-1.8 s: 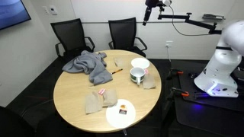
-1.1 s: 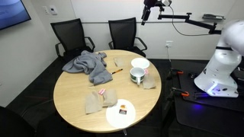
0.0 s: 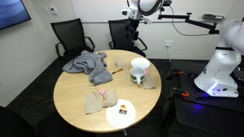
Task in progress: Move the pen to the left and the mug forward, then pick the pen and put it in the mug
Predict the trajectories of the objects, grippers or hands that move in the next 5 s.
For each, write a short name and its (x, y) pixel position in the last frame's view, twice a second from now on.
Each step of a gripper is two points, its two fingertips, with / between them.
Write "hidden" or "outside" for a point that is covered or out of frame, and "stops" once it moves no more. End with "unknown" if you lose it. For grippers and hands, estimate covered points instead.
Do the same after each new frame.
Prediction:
gripper: (127, 38)/(132, 44) (124, 46)/(129, 52) (122, 53)/(128, 59) (118, 57)/(124, 63) (116, 60)/(121, 66) (116, 64)/(121, 70) (116, 67)/(121, 72) (117, 68)/(121, 72) (119, 71)/(120, 72) stops

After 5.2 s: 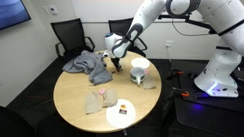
orange and black pen: (116, 71) (117, 60) (118, 52) (117, 56) (114, 65) (114, 75) (118, 80) (121, 86) (124, 91) stops
gripper: (118, 70)/(119, 71) (116, 58)/(116, 59) (120, 51)/(121, 52) (119, 54)/(119, 55) (115, 65)/(116, 66) (117, 74)/(117, 75) (122, 81)/(122, 83) (126, 87)/(126, 89) (126, 90)/(126, 92) (127, 90)/(126, 95) (124, 81)/(123, 91)

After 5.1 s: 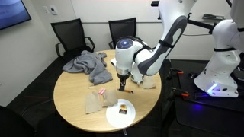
gripper: (123, 80)/(122, 90) (120, 69)/(120, 80) (122, 63)/(121, 74) (128, 64)/(124, 73) (137, 64)/(130, 71) (143, 62)/(135, 68) (144, 63)/(135, 69) (146, 69)/(135, 74) (147, 70)/(135, 74) (144, 69)/(133, 71) (140, 69)/(129, 70)

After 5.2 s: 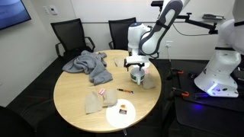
white and green mug: (138, 75) (138, 75) (138, 75) (138, 75) (136, 74) (132, 73) (128, 72) stops
gripper: (139, 70)/(128, 70) (138, 71)/(128, 71) (136, 73)/(129, 73) (131, 73)/(130, 73) (130, 72)/(129, 72) (126, 71)/(125, 70) (122, 69)/(120, 69) (120, 66)/(115, 66) (125, 62)/(114, 63) (132, 62)/(123, 66) (138, 66)/(131, 73)

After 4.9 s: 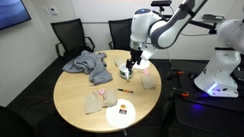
orange and black pen: (125, 91) (125, 91) (125, 91) (125, 91) (125, 91) (125, 91) (125, 91) (125, 91) (124, 86) (123, 78) (123, 72)
gripper: (137, 64)/(130, 71) (139, 69)/(134, 77) (139, 74)/(136, 83) (135, 80)/(133, 90) (131, 84)/(129, 93) (128, 85)/(126, 95) (125, 88)/(124, 94) (123, 89)/(123, 91) (122, 87)/(121, 89) (120, 78)/(120, 79) (122, 69)/(121, 70)

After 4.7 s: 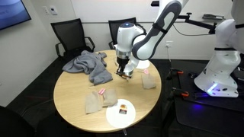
orange and black pen: (123, 75) (124, 71) (124, 67) (124, 64) (123, 62) (123, 59) hidden hidden hidden hidden hidden
gripper: (121, 74)/(120, 76) (122, 68)/(121, 69) (122, 68)/(122, 69) (123, 63)/(122, 64) (124, 60)/(123, 61) (123, 54)/(121, 55) (125, 51)/(124, 52) (128, 53)/(126, 54) (127, 57)/(126, 57) (127, 58)/(125, 58) (126, 61)/(125, 61)

